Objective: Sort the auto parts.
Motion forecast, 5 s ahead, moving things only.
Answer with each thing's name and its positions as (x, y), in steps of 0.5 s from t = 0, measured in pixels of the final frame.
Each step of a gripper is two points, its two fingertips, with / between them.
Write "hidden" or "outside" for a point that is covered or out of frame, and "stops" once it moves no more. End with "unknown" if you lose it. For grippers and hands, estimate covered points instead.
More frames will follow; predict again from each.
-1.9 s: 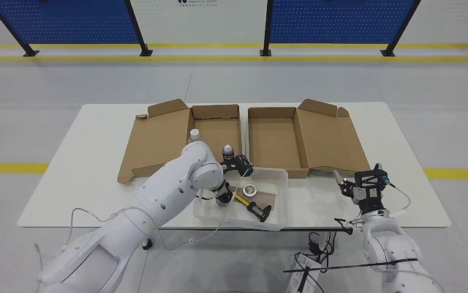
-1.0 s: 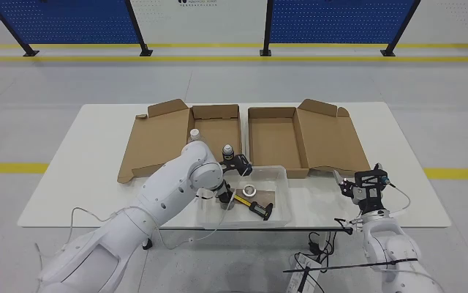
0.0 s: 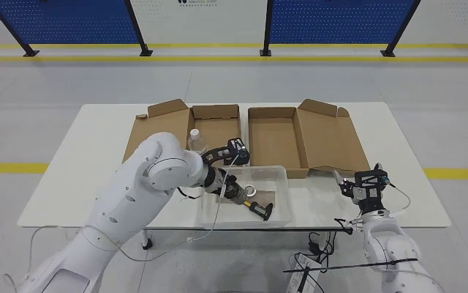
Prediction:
dark cylindrical metal part: (235, 193) (244, 201) (242, 200) (239, 197) (236, 194) (233, 188) (229, 176) (225, 163) (222, 156) stops
robot's left gripper: (232, 187)/(232, 188) (243, 194)/(243, 194) (239, 193)/(239, 194) (235, 196)/(235, 197) (234, 194)/(234, 195) (229, 176)/(229, 176) (223, 155)/(224, 156) (221, 154)/(221, 155) (219, 154)/(219, 155) (216, 155)/(216, 155) (214, 152)/(214, 153)

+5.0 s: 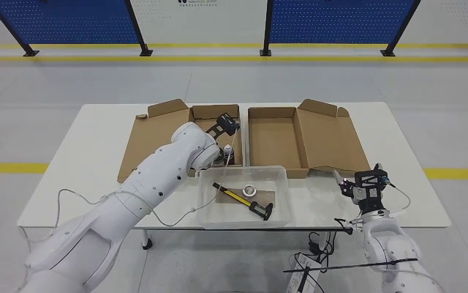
robot's left gripper: (214, 152)/(214, 153) (213, 154)/(214, 155) (214, 157)/(215, 158) (215, 155)/(215, 155) (214, 154)/(215, 155) (213, 156)/(213, 157) (206, 147)/(222, 164) (204, 138)/(228, 166) (198, 136)/(225, 167) (180, 133)/(219, 158) (174, 138)/(214, 164)

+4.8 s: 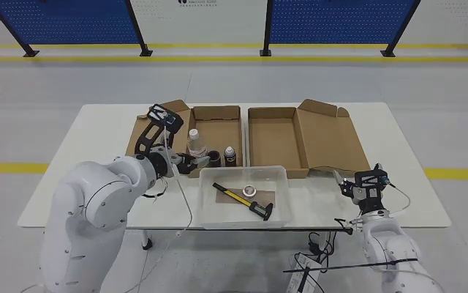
robot's left gripper: (171, 138)/(212, 164) (174, 138)/(214, 164) (174, 138)/(214, 164) (174, 138)/(214, 164) (174, 138)/(214, 164) (174, 138)/(214, 164) (174, 138)/(214, 164) (174, 138)/(214, 164) (174, 138)/(214, 164) (170, 134)/(211, 158) (137, 119)/(188, 133)
robot's right gripper: (329, 173)/(375, 166) (326, 169)/(371, 163) (301, 191)/(330, 166) (305, 190)/(333, 161) (299, 186)/(327, 146) (284, 208)/(300, 165) (286, 208)/(301, 164) (267, 216)/(284, 171) (260, 222)/(276, 179) (260, 222)/(276, 180) (251, 223)/(271, 185)

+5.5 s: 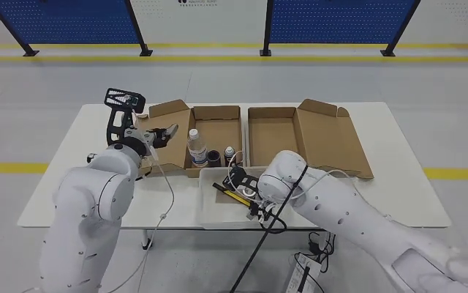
yellow and black caliper: (245, 201) (245, 201) (245, 201) (245, 201) (245, 201) (245, 201) (245, 201) (245, 201) (245, 201) (241, 199) (236, 194)
robot's right gripper: (248, 221)/(270, 186) (248, 221)/(270, 186) (241, 217)/(267, 184) (244, 217)/(268, 188) (246, 217)/(263, 196) (251, 215)/(263, 199) (252, 216)/(265, 201) (254, 217)/(266, 202) (254, 217)/(264, 204) (254, 212)/(258, 205) (249, 208)/(254, 202)

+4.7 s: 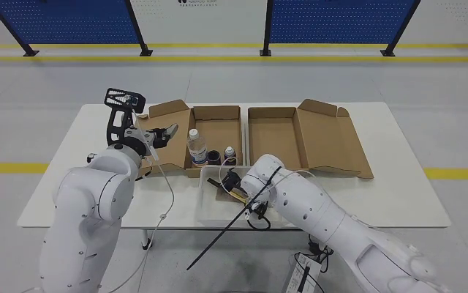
yellow and black caliper: (239, 198) (234, 191) (234, 180) (235, 178) (242, 166) (255, 147) (271, 130) (281, 127) (280, 136) (283, 138) (284, 140)
robot's right gripper: (252, 211)/(256, 204) (248, 205)/(253, 199) (250, 199)/(254, 193) (250, 198)/(254, 191) (248, 199)/(253, 192) (258, 180)/(264, 175) (276, 150)/(284, 147) (286, 148)/(293, 146) (282, 153)/(288, 152) (283, 155)/(289, 154) (282, 158)/(292, 157)

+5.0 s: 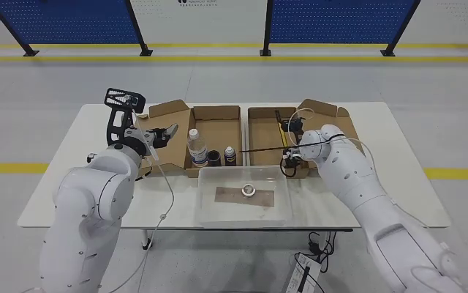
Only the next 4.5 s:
yellow and black caliper: (284, 140) (281, 147) stops
robot's right gripper: (282, 158)/(292, 157) (269, 152)/(303, 146) (263, 154)/(302, 137) (254, 191)/(292, 169) (247, 192)/(283, 169) (245, 196)/(280, 172) (243, 199)/(278, 178) (247, 198)/(278, 181) (250, 195)/(272, 184) (250, 193)/(267, 185)

